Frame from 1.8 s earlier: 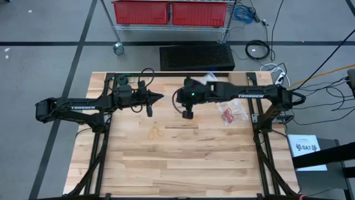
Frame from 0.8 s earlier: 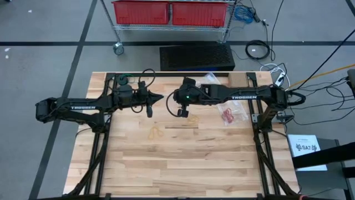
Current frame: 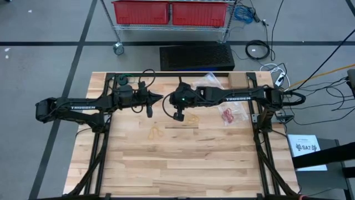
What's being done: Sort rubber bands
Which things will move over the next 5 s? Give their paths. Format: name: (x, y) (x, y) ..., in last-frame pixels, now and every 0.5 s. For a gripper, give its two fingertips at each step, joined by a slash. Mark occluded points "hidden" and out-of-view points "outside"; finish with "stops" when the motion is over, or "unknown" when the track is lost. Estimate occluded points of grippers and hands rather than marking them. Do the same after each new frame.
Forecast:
clear plastic zip bag: (172, 99) (173, 101) (174, 102) (175, 104) (177, 104) (178, 104) (180, 104) (181, 104) (181, 103) (178, 99) (176, 97)
robot's left gripper: (163, 96)/(163, 96) (164, 98)/(164, 98) (166, 101)/(166, 101) (168, 100)/(168, 100) (168, 99)/(168, 99) (173, 100)/(173, 100) (172, 99)/(172, 99) (174, 101)/(174, 101) (174, 101)/(174, 101) (167, 94)/(167, 94) (166, 93)/(166, 93)
robot's right gripper: (171, 103)/(171, 103) (170, 103)/(170, 103) (170, 100)/(170, 100) (169, 100)/(169, 100) (163, 104)/(163, 104) (164, 105)/(166, 101) (171, 109)/(173, 101) (178, 107)/(179, 98) (183, 105)/(184, 96) (199, 114)/(200, 105) (195, 122)/(197, 114)

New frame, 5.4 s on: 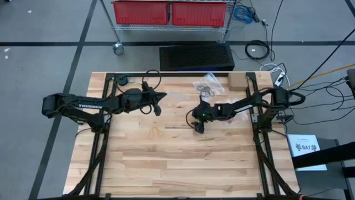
yellow rubber band: (192, 119) (192, 119) (191, 117) (185, 108) (181, 103) (181, 103) (182, 103) (184, 102) hidden hidden hidden
robot's right gripper: (192, 123)/(194, 115) (193, 120)/(193, 118) (191, 119)/(191, 119) (185, 106)/(185, 106) (183, 101)/(183, 101) (181, 102)/(181, 102) (180, 96)/(180, 96) (182, 95)/(182, 95) (182, 94)/(182, 94) (181, 100)/(181, 100) (181, 101)/(181, 101)

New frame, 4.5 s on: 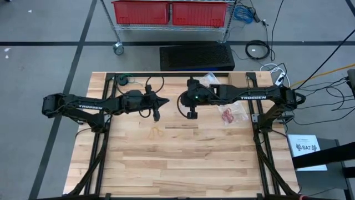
robot's right gripper: (181, 100)/(181, 100) (181, 101)/(181, 101) (182, 97)/(182, 97) (184, 95)/(184, 95) (182, 101)/(182, 101) (179, 105)/(179, 105) (176, 108)/(176, 106) (182, 108)/(182, 100) (178, 104)/(178, 103) (175, 109)/(175, 109) (172, 104)/(173, 103)

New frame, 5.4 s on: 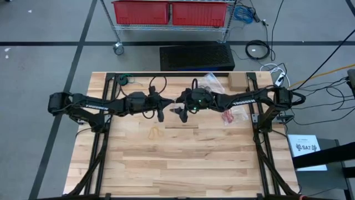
clear plastic zip bag: (179, 104) (176, 102) (169, 99) (161, 96) (154, 93) (154, 93) (154, 93) (160, 97) (166, 99) stops
yellow rubber band: (177, 104) (175, 102) (172, 101) (170, 100) (168, 99) (168, 99) (175, 99) (176, 94) (173, 92) (171, 88) (170, 89)
robot's left gripper: (173, 100)/(173, 100) (169, 95)/(169, 95) (164, 94)/(164, 94) (152, 90)/(152, 90) (143, 88)/(143, 88) (143, 88)/(143, 88) (143, 88)/(143, 88) (150, 93)/(150, 93) (158, 95)/(158, 95) (158, 94)/(158, 94) (159, 92)/(159, 92)
robot's right gripper: (170, 110)/(172, 103) (171, 108)/(174, 99) (175, 101)/(177, 92) (176, 104)/(179, 96) (170, 105)/(173, 99) (172, 102)/(173, 101) (175, 102)/(175, 102) (178, 90)/(178, 90) (177, 88)/(177, 88) (176, 81)/(176, 81) (175, 82)/(175, 82)

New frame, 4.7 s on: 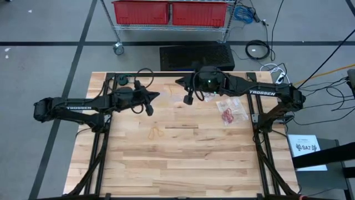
clear plastic zip bag: (168, 98) (168, 98) (168, 97) (168, 97) (168, 98) (168, 98) (168, 99) (167, 99) (164, 99) (155, 96) (150, 97)
yellow rubber band: (171, 88) (169, 89) (166, 89) (165, 91) (167, 95) (169, 98) (168, 101) (167, 105) (164, 107) (156, 101) (151, 101)
robot's left gripper: (159, 93)/(159, 93) (160, 92)/(160, 92) (160, 91)/(160, 91) (160, 91)/(160, 91) (160, 91)/(160, 91) (160, 92)/(160, 92) (160, 92)/(160, 92) (160, 92)/(160, 92) (155, 87)/(155, 87) (146, 90)/(146, 90) (141, 91)/(141, 91)
robot's right gripper: (176, 81)/(176, 81) (175, 83)/(175, 83) (169, 82)/(169, 82) (165, 86)/(165, 86) (171, 93)/(171, 93) (171, 93)/(171, 93) (169, 99)/(169, 97) (170, 101)/(170, 93) (175, 104)/(174, 96) (172, 123)/(172, 117) (158, 125)/(159, 119)

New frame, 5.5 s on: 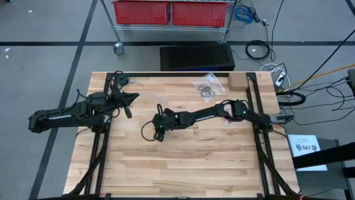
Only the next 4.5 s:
clear plastic zip bag: (149, 99) (150, 100) (150, 100) (151, 100) (156, 101) (160, 101) stops
yellow rubber band: (149, 102) (150, 103) (150, 103) (151, 103) (156, 104) (161, 104) stops
yellow rubber band: (155, 133) (156, 133) (158, 131) (164, 118) (167, 100) (165, 93) (165, 90) (164, 89) stops
robot's left gripper: (140, 94)/(140, 94) (141, 95)/(141, 95) (141, 95)/(141, 95) (142, 96)/(142, 96) (147, 97)/(147, 97) (152, 97)/(152, 97) stops
robot's right gripper: (155, 128)/(157, 123) (158, 129)/(159, 127) (163, 129)/(163, 129) (165, 109)/(165, 109) (166, 93)/(166, 93) (166, 86)/(166, 86) (166, 86)/(166, 86) (166, 83)/(166, 83) stops

